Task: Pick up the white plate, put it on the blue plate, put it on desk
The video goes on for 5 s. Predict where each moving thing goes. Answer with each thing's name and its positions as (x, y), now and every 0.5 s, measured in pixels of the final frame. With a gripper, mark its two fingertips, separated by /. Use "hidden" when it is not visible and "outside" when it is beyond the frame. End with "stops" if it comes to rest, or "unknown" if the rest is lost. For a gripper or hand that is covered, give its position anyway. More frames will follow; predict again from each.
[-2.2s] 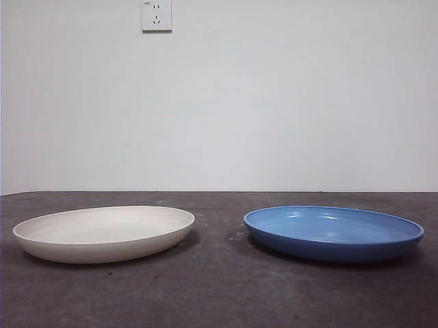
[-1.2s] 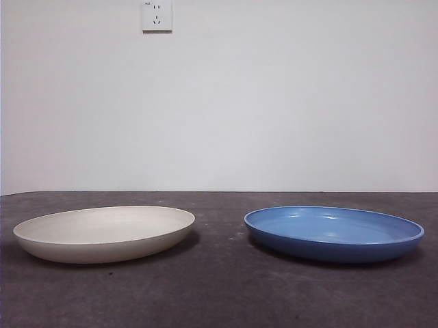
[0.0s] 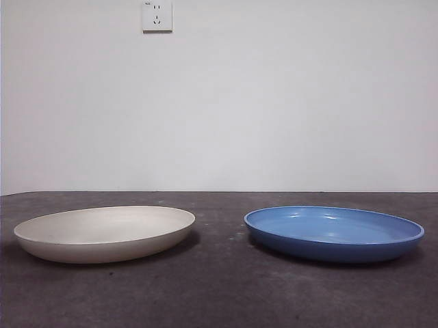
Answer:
white plate: (104, 234) (104, 234) (104, 234) (104, 234) (104, 234) (108, 234) (112, 233) (114, 221) (154, 128) (240, 110) (305, 163)
left gripper: outside (24, 18)/(0, 51) (57, 107)/(2, 132) (69, 173)/(14, 189) (75, 209)/(21, 223) (63, 218)/(31, 226) (49, 226)/(43, 227) (53, 209)/(47, 210) (91, 123)/(85, 125) (170, 106)/(165, 108) (231, 152)/(226, 154)

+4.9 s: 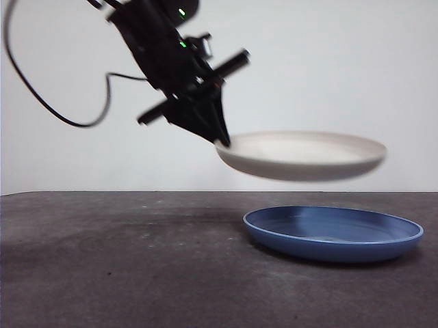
white plate: (301, 156) (327, 208) (331, 221) stops
left gripper: (228, 146)/(223, 148) (252, 188)/(243, 192) (266, 180)/(239, 189) (241, 83)/(208, 97) (162, 0)/(131, 10) (126, 0)/(96, 11) stops
right gripper: outside outside outside outside outside outside outside (383, 132)/(437, 154) (375, 194)/(427, 212) (377, 216)/(413, 224) (390, 221)/(412, 224)

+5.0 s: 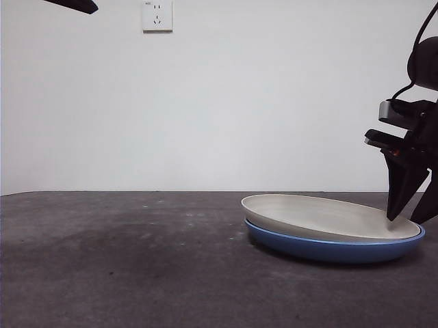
white plate: (331, 221) (331, 221) (333, 224) (325, 209) (294, 175) (244, 171) (215, 204) (211, 218) stops
blue plate: (333, 234) (333, 234) (337, 237) (330, 222) (298, 187) (248, 183) (218, 216) (214, 230) stops
right gripper: (390, 221)/(412, 223) (398, 226)/(413, 225) (404, 228)/(412, 228) (396, 204)/(403, 205) (363, 165)/(370, 166) (315, 163)/(321, 164) (286, 199)/(293, 200) (276, 213)/(296, 220) (268, 210)/(307, 225) (280, 132)/(320, 150) (317, 35)/(358, 65)

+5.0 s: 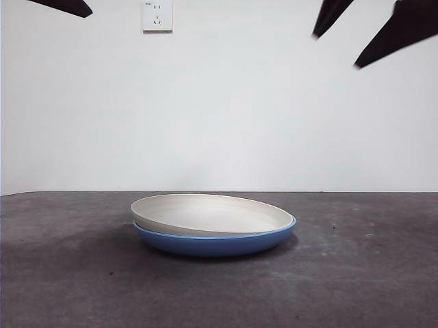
right gripper: (315, 37)/(356, 67) (360, 0)/(397, 25) (365, 0)/(402, 11) (364, 0)/(400, 10) outside outside outside outside outside outside outside

